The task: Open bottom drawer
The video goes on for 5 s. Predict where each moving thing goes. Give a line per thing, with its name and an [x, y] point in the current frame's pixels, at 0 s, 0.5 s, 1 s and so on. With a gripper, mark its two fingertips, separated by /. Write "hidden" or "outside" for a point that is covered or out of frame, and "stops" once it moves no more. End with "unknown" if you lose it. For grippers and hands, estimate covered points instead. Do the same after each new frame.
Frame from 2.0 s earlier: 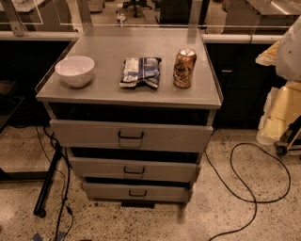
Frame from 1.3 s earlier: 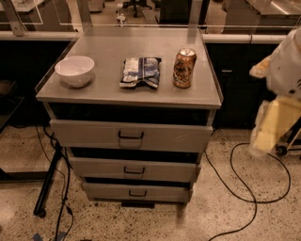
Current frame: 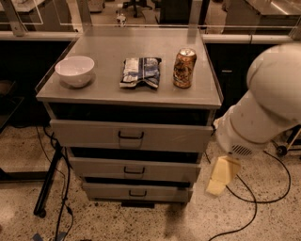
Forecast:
robot gripper with yellow fingers: [211, 194]/[215, 123] [197, 203]/[204, 135] [183, 211]/[193, 147] [172, 217]/[185, 158] [168, 222]/[181, 165] [166, 221]/[179, 167] [165, 220]/[178, 169] [164, 222]/[177, 172] [162, 227]/[174, 181] [162, 231]/[173, 187] [162, 234]/[173, 190]

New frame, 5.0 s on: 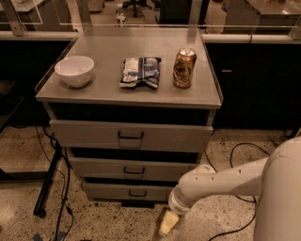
robot gripper with yellow fingers: [162, 234]/[173, 190] [159, 235]/[170, 192] [155, 233]/[166, 192] [152, 231]/[163, 191] [150, 232]/[161, 192] [143, 229]/[154, 191] [141, 229]/[151, 191] [137, 229]/[147, 190] [134, 228]/[145, 190] [132, 228]/[143, 190] [131, 228]/[142, 191]

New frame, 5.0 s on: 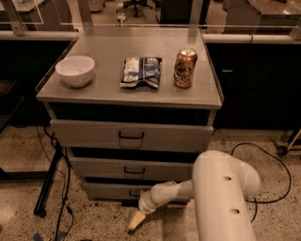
gray drawer with black handle: [137, 191] [137, 191] [137, 192] [137, 193] [137, 195] [137, 197] [136, 200] stops
robot gripper with yellow fingers: [131, 228]/[142, 191] [128, 230]/[139, 193] [127, 231]/[138, 193] [127, 233]/[137, 195] [127, 235]/[138, 197] [129, 238]/[139, 201] [133, 239]/[142, 206] [139, 239]/[149, 218] [137, 239]/[147, 215] [134, 239]/[147, 201] [132, 239]/[144, 204]

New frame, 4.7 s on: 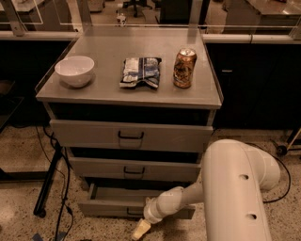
robot gripper with yellow fingers: [134, 239]/[147, 199] [131, 239]/[143, 206] [128, 239]/[141, 208] [127, 239]/[139, 207] [125, 239]/[138, 205] [127, 239]/[140, 209] [128, 239]/[140, 211] [129, 239]/[140, 214] [130, 239]/[141, 220] [131, 239]/[141, 224] [132, 239]/[142, 222]

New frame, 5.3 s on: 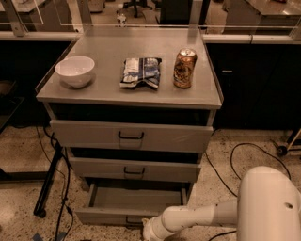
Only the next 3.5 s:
robot gripper with yellow fingers: [134, 239]/[144, 220] [134, 239]/[144, 217] [131, 239]/[143, 207] [130, 239]/[142, 200] [131, 239]/[143, 202] [133, 239]/[145, 204] [133, 239]/[145, 206] [139, 239]/[150, 212]

